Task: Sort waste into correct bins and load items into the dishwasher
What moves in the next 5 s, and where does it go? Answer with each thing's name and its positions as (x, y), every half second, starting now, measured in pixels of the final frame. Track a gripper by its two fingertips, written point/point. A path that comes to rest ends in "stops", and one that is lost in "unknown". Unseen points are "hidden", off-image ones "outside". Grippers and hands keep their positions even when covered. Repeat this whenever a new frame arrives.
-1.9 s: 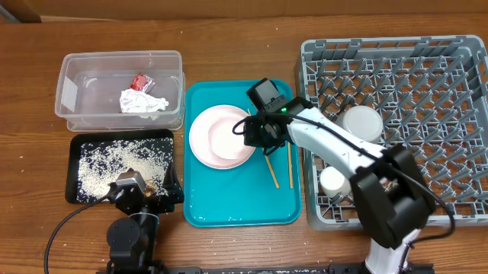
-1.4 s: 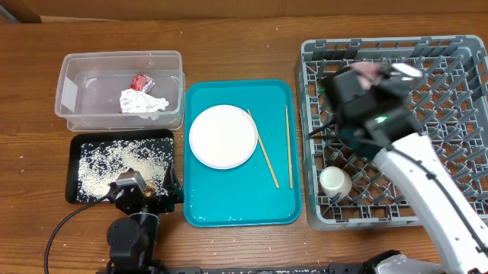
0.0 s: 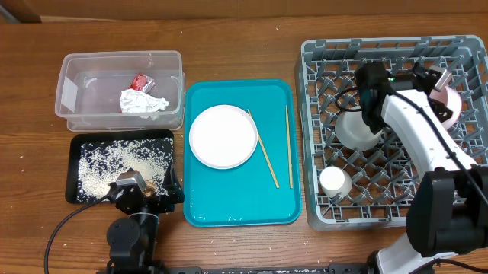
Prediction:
small pink bowl: (444, 107) (460, 115) (441, 110) (443, 112) (445, 116) (421, 122) (409, 128) stops
wooden chopstick: (263, 148) (263, 148) (263, 148) (263, 148) (263, 148) (263, 148) (263, 148) (263, 148) (263, 148) (266, 144) (286, 126)
robot's right gripper: (455, 116)/(455, 116) (469, 128)/(469, 128) (447, 119)/(448, 120) (462, 122)/(462, 122) (446, 123)/(446, 123) (419, 118)/(437, 121) (300, 108)/(324, 110) (257, 137)/(271, 137) (270, 158)/(282, 154) (274, 163)/(275, 163) (286, 123)/(287, 123)

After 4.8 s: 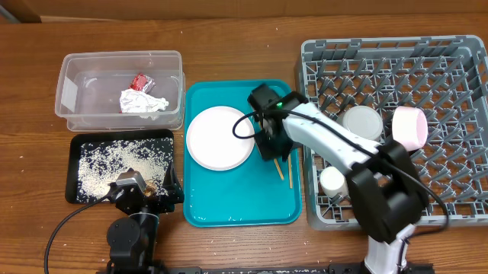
pale pink-white plate: (220, 138) (220, 138) (220, 138) (220, 138) (220, 138) (220, 138) (220, 138) (220, 138) (220, 138) (220, 138) (251, 109)
wooden chopstick: (268, 141) (313, 104) hidden hidden hidden hidden hidden hidden hidden hidden hidden
wooden chopstick: (289, 147) (289, 147) (289, 147) (287, 148) (284, 149) (280, 143) (305, 119) (322, 115) (321, 119) stops
robot's right gripper: (274, 151)/(274, 151) (323, 109)/(323, 109) (295, 124)/(309, 120) (272, 145)/(285, 140) (282, 143)/(289, 141) (281, 146)/(281, 146) (314, 94)/(314, 94) (300, 113)/(316, 109) (250, 128)/(268, 128) (254, 139)/(264, 141) (259, 142)/(259, 142)

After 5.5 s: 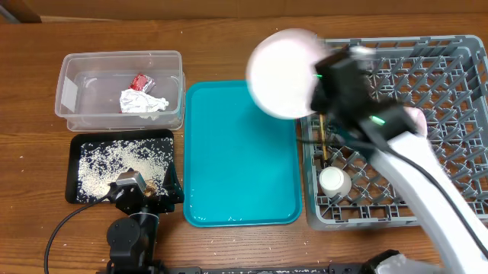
pale pink-white plate: (288, 74) (431, 70) (462, 83) (445, 96) (429, 104) (406, 126) (399, 139) stops
robot's right gripper: (339, 87)/(339, 87) (486, 97)/(486, 97) outside (447, 103)/(462, 101) (440, 82)/(464, 83) (394, 69)/(425, 71) (315, 108)/(357, 100) (244, 167)/(278, 146) (298, 144)/(342, 118) (349, 137)/(397, 125) (339, 164)/(379, 152)

